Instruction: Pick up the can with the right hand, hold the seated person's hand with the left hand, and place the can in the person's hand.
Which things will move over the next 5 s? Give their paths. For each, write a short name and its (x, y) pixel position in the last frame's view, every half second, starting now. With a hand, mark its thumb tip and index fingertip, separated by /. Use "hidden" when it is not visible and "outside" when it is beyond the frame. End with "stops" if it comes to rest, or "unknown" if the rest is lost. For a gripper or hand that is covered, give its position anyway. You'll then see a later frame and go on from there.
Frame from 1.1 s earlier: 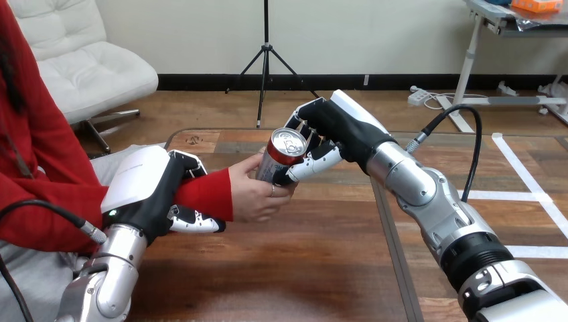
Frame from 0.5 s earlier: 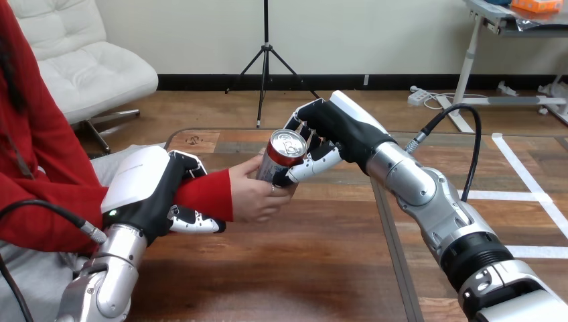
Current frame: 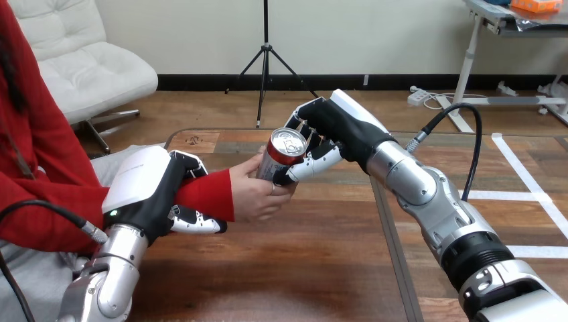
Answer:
silver and red can: (280, 159) (282, 158) (284, 153) (286, 150) (288, 152) (289, 154) (299, 159) (314, 171) (325, 179) (319, 175) (308, 178)
left robot hand: (225, 227)/(208, 180) (227, 226)/(210, 179) (235, 221)/(215, 170) (250, 207)/(226, 165) (269, 191)/(239, 163) (287, 175)/(252, 162) (284, 181)/(258, 168) (281, 187)/(261, 173) (276, 191)/(256, 165) (274, 202)/(236, 131) (271, 213)/(229, 136)
right robot hand: (274, 180)/(283, 134) (275, 178)/(285, 133) (274, 175)/(288, 126) (275, 164)/(284, 118) (278, 147)/(275, 111) (280, 130)/(265, 103) (294, 132)/(276, 106) (310, 142)/(292, 115) (329, 148)/(308, 117) (341, 150)/(318, 116) (350, 151)/(324, 119)
person's hand: (265, 155)/(295, 180) (266, 154)/(296, 179) (265, 146)/(294, 178) (265, 140)/(296, 175) (267, 138)/(303, 170) (269, 136)/(310, 166) (276, 141)/(317, 176) (294, 149)/(326, 189) (317, 155)/(331, 196) (310, 159)/(323, 194) (298, 161)/(315, 197)

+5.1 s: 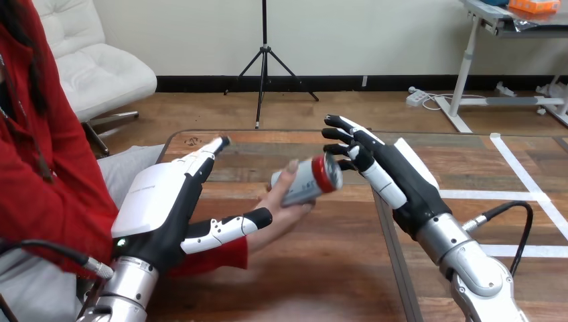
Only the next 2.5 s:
silver and red can: (306, 180) (262, 176) (219, 171) (175, 167) (172, 170) (170, 173)
left robot hand: (271, 215)/(228, 140) (271, 212)/(234, 143) (271, 209)/(241, 147) (271, 206)/(247, 150) (244, 185)/(251, 149) (218, 164)/(255, 147)
right robot hand: (351, 151)/(325, 120) (355, 147)/(326, 115) (358, 143)/(328, 109) (361, 139)/(329, 104) (368, 138)/(335, 109) (375, 137)/(341, 115)
person's hand: (296, 161)/(313, 197) (252, 159)/(270, 192) (209, 157)/(226, 186) (166, 155)/(182, 181) (163, 159)/(180, 182) (160, 163)/(178, 184)

